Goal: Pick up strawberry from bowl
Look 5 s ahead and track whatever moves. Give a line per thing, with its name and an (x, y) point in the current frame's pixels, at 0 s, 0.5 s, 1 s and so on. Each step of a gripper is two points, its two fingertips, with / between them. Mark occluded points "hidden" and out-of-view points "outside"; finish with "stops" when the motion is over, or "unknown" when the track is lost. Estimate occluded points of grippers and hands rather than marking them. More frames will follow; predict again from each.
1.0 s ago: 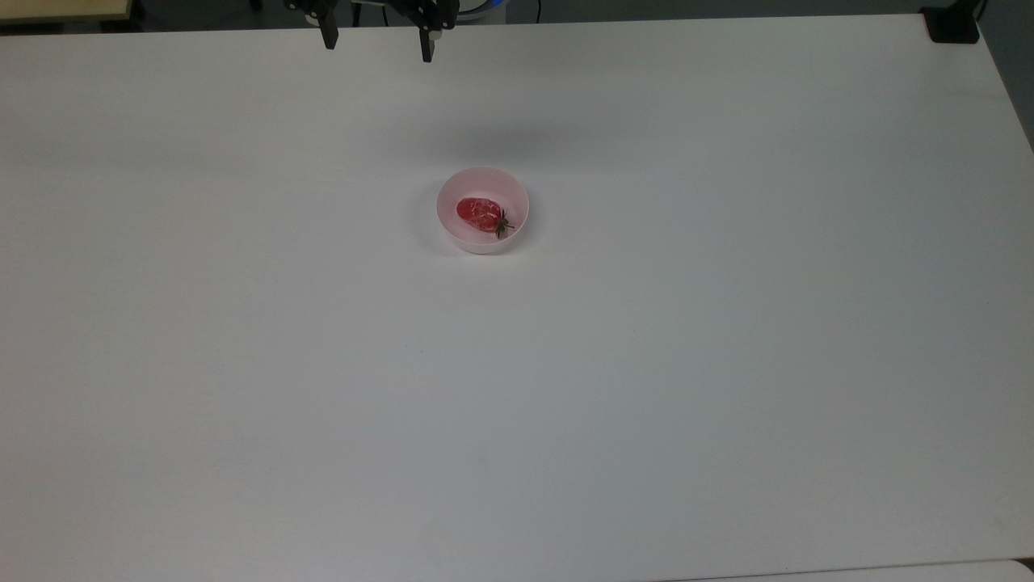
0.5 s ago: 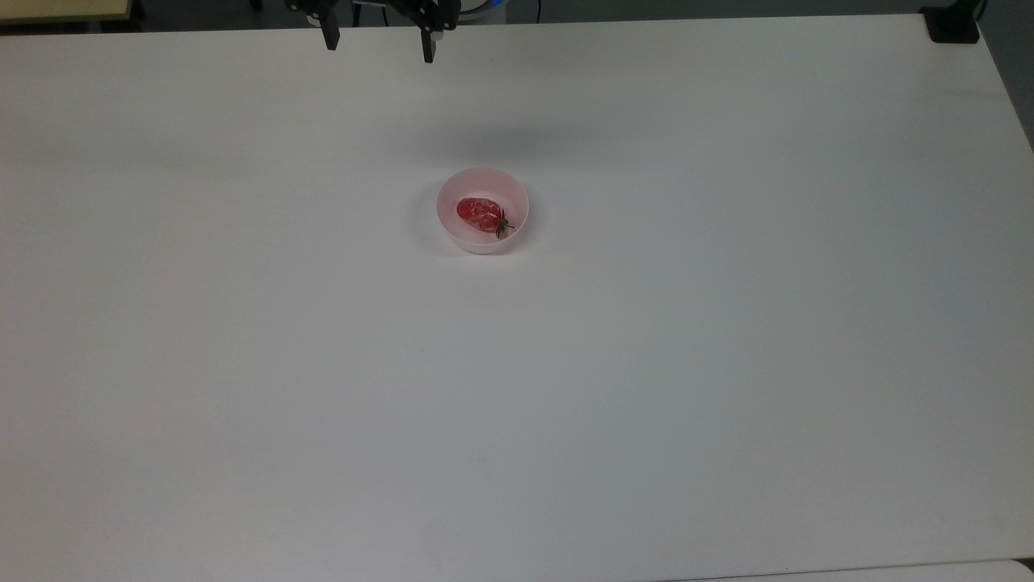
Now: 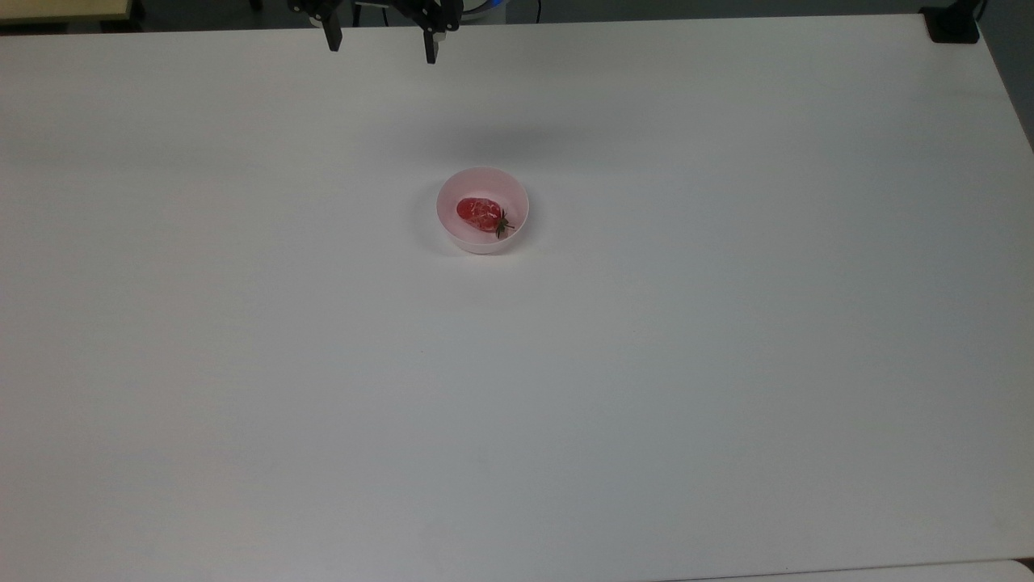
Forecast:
gripper: (340, 49)/(427, 59) (341, 49)/(428, 59) (354, 73)/(437, 65) (398, 167)/(470, 155) (445, 214)/(506, 187) (461, 230)/(516, 202) (467, 242)/(516, 217) (472, 243)/(507, 225) (462, 235)/(501, 216) (462, 237)/(509, 214) (474, 241)/(504, 226)

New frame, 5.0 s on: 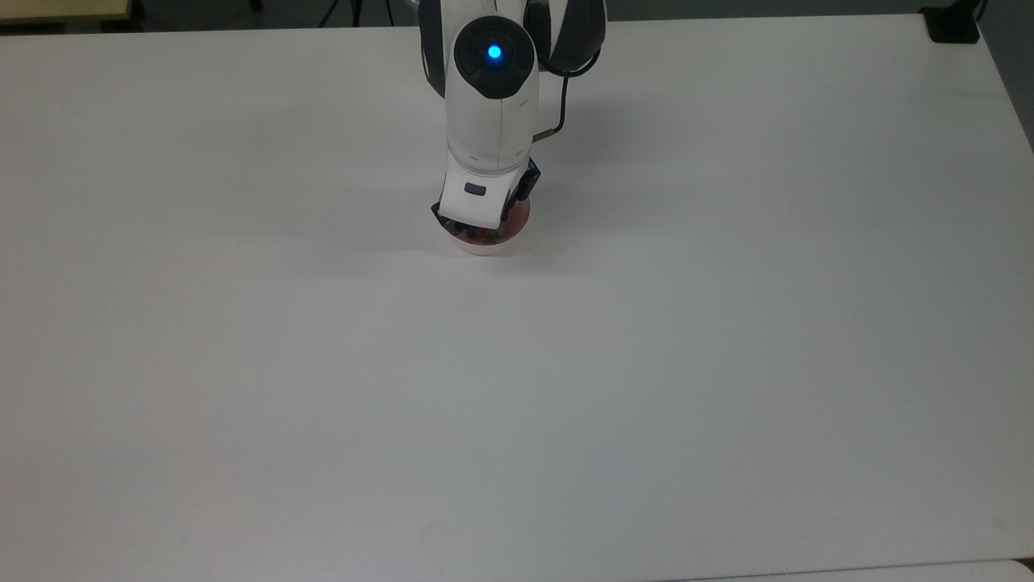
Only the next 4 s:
red strawberry: (481, 223) (483, 223) (467, 209) (371, 183) (234, 171) (242, 193) stops
gripper: (473, 241)/(504, 226) (475, 240)/(501, 229) (455, 229)/(482, 219) (344, 198)/(375, 189) (223, 188)/(253, 182) (234, 210)/(268, 202) (193, 187)/(267, 186) (223, 81)/(304, 100) (294, 28)/(381, 43)

